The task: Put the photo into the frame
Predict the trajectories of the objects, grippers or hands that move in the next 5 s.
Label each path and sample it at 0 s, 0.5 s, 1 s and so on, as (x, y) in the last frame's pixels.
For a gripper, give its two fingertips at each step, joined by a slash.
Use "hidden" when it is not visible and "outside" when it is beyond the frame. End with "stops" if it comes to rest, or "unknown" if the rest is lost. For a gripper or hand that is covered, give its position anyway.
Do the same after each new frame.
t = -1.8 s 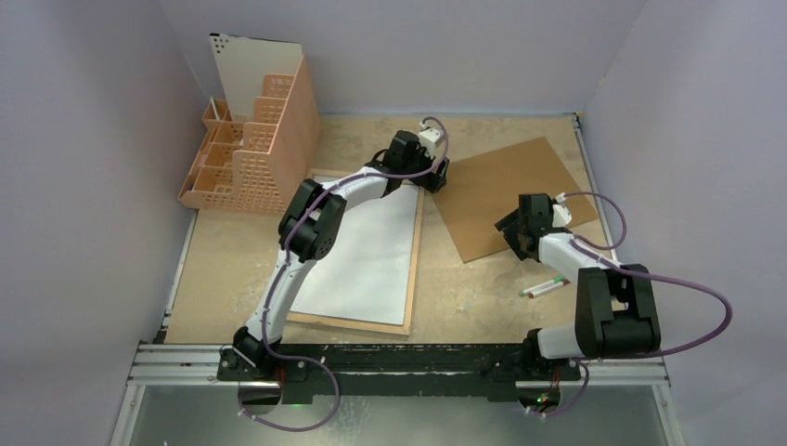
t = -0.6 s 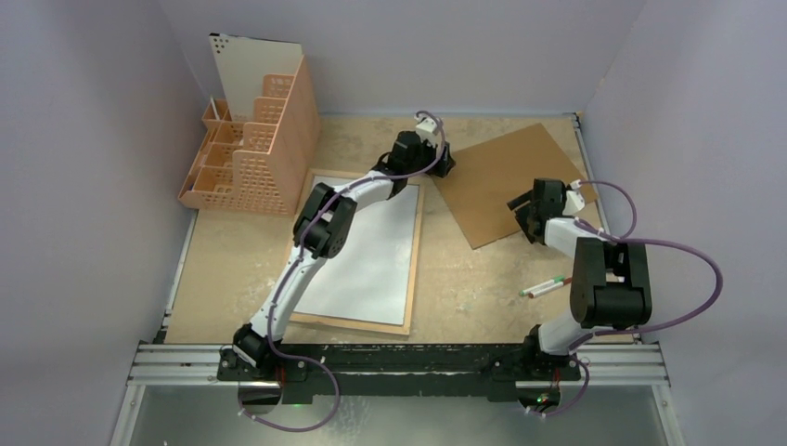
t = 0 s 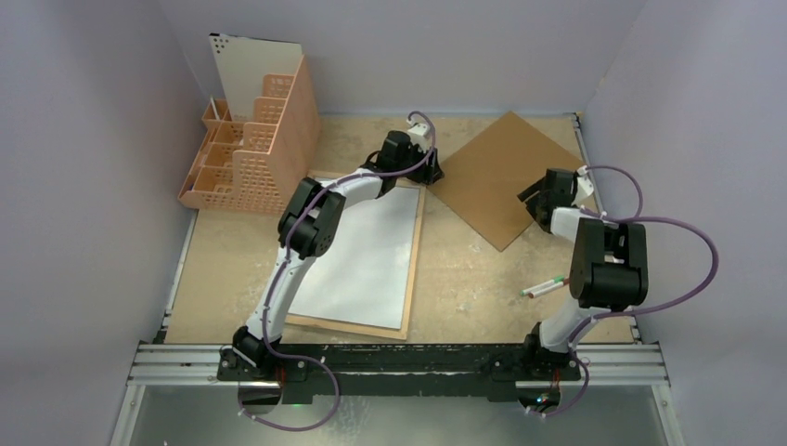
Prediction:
brown backing board: (507, 177) (514, 176) (515, 179) (503, 183) (485, 188) (467, 191) (463, 190) (464, 187) (466, 187) (467, 169) (486, 176)
robot's left gripper: (432, 172)/(445, 177) (441, 182)/(452, 187) (444, 187)/(455, 190) (437, 197)/(448, 197) (414, 207)/(426, 208) (395, 215)/(418, 218) (389, 218)/(416, 221) (397, 209)/(409, 207) (413, 198)/(415, 197) (419, 176)/(421, 177) (448, 171)/(451, 172)
robot's right gripper: (523, 198)/(537, 216) (538, 194)/(554, 209) (539, 195)/(554, 210) (535, 199)/(548, 215) (512, 202)/(526, 216) (499, 208)/(512, 221) (493, 210)/(506, 223) (493, 214)/(505, 227) (489, 219)/(501, 232) (520, 178)/(540, 200) (501, 145)/(524, 163)

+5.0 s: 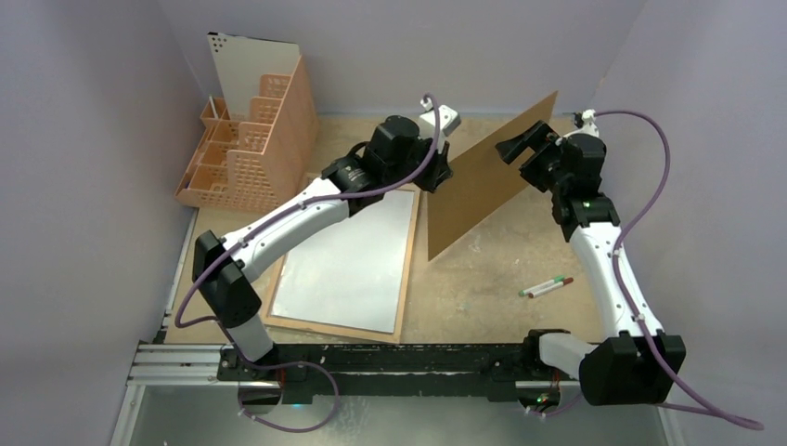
brown backing board: (487, 176) (497, 179) (505, 185) (509, 191) (510, 194) (509, 179) (508, 153) (485, 156) (475, 167) (471, 172) (470, 179)
wooden frame with white photo: (344, 256) (344, 256) (344, 256) (344, 256) (344, 256) (344, 256) (344, 256) (344, 256) (344, 256) (344, 256) (368, 251)
robot's left gripper: (450, 171)/(452, 172) (466, 183)/(468, 185) (475, 193)/(477, 195) (479, 199)/(481, 201) (489, 217)/(497, 227) (487, 221)/(505, 247) (391, 188)/(423, 196) (304, 224)/(337, 218) (274, 238)/(309, 225) (271, 253)/(302, 236) (301, 243)/(325, 226)
robot's right gripper: (500, 145)/(523, 163) (506, 147)/(524, 170) (521, 152)/(539, 174) (525, 156)/(542, 171) (529, 178)/(534, 182) (546, 170)/(546, 170) (538, 145)/(538, 145) (518, 150)/(518, 150) (511, 160)/(511, 160) (506, 163)/(506, 163) (506, 168)/(506, 168)

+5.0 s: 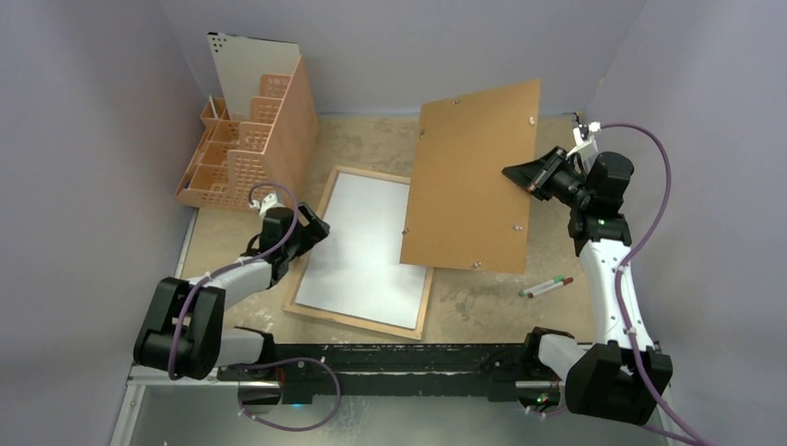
brown backing board: (470, 180) (455, 213) (428, 244) (427, 234) (425, 237) (423, 237) (423, 241) (421, 245) stops
wooden frame with white photo: (370, 250) (413, 255) (413, 255) (419, 253) stops
robot's left gripper: (304, 242)/(328, 226) (345, 247)/(365, 231) (348, 249)/(355, 245) (355, 241)/(356, 240) stops
robot's right gripper: (506, 169)/(506, 169) (489, 197)/(489, 197) (463, 225)/(463, 225) (464, 219)/(464, 219) (461, 223)/(461, 223) (459, 226)/(459, 226) (459, 229)/(459, 229) (458, 235)/(458, 235) (454, 237)/(457, 242) (454, 225)/(469, 243) (449, 234)/(466, 251)

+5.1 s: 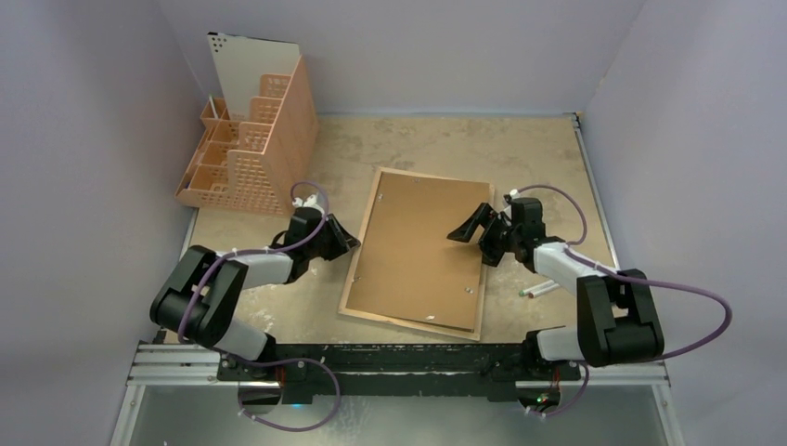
robot's right gripper: (448, 236)/(466, 253) (450, 234)/(474, 252) (460, 239)/(487, 256) (468, 238)/(497, 255) (462, 244)/(487, 257) (462, 217)/(488, 230) (439, 239)/(452, 248) (387, 276)/(393, 280) (373, 283)/(375, 284) (364, 279)/(364, 280) (363, 280)/(364, 281)

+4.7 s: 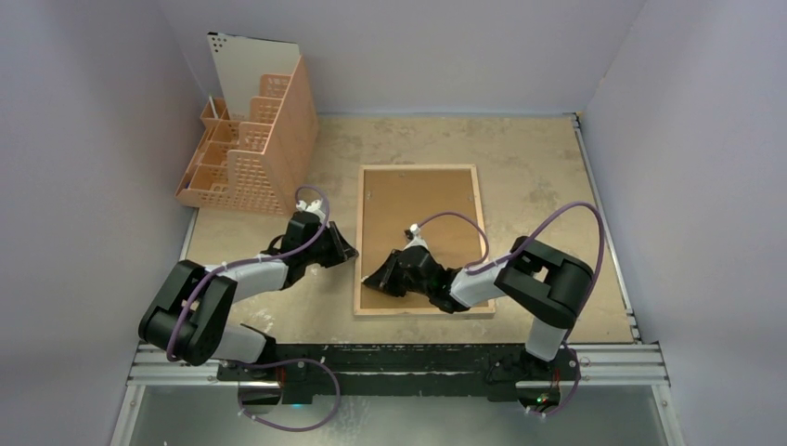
robot's right gripper: (365, 281)/(366, 282) (363, 277)/(364, 278) (361, 275)/(363, 276) (366, 270)/(373, 273) (356, 268)/(364, 269) (353, 269)/(361, 270) (353, 269)/(361, 270) (387, 233)/(397, 239) (374, 205)/(384, 211) (366, 190)/(375, 196) (364, 186)/(372, 190)

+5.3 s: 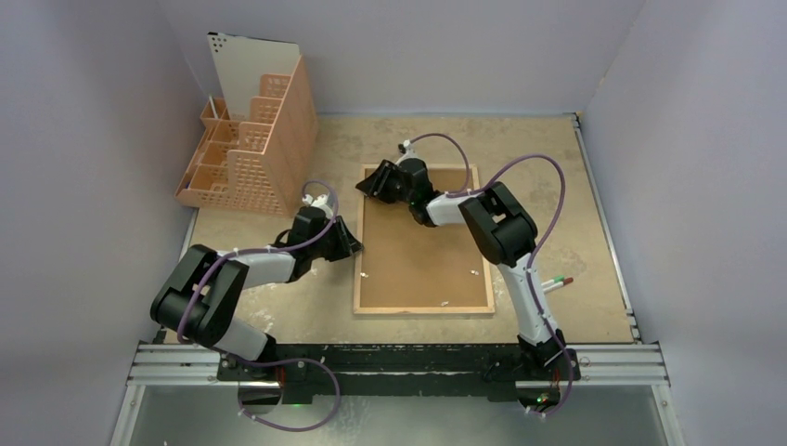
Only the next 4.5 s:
robot's right gripper: (358, 187)/(365, 191) (358, 190)/(365, 192) (357, 189)/(365, 192) (379, 161)/(390, 166) (398, 173)/(409, 179) (396, 170)/(406, 176) (396, 167)/(403, 172) (394, 164)/(401, 169) (398, 163)/(407, 169) (444, 152)/(465, 160)

